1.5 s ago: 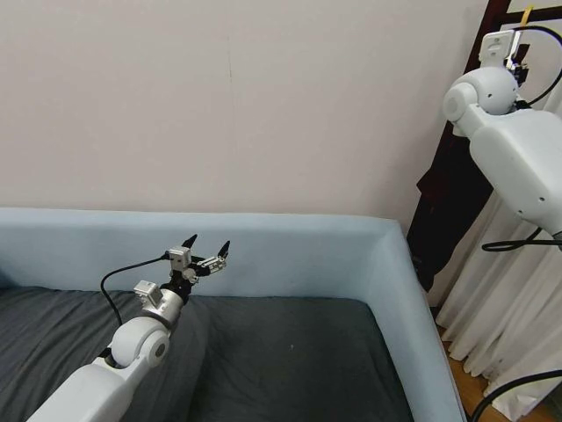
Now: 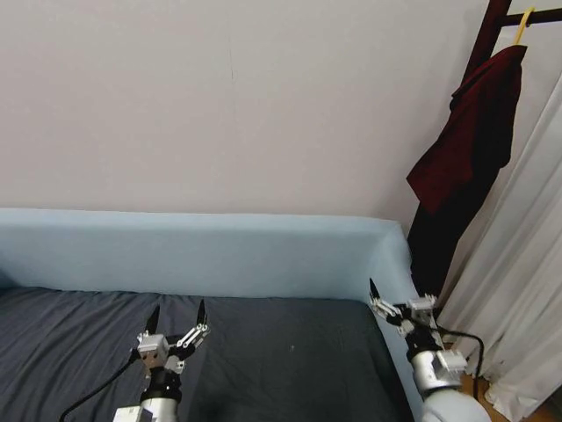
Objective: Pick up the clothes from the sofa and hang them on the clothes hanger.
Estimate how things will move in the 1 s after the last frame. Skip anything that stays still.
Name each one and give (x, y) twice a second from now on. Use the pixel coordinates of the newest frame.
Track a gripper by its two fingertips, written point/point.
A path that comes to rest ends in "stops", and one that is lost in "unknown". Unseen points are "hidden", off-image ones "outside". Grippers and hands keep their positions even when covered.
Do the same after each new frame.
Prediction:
robot's left gripper: (159, 311)/(198, 305) (165, 339)/(207, 330) (155, 352)/(198, 341)
robot's right gripper: (415, 281)/(377, 284) (460, 294)/(417, 298) (439, 316)/(400, 318)

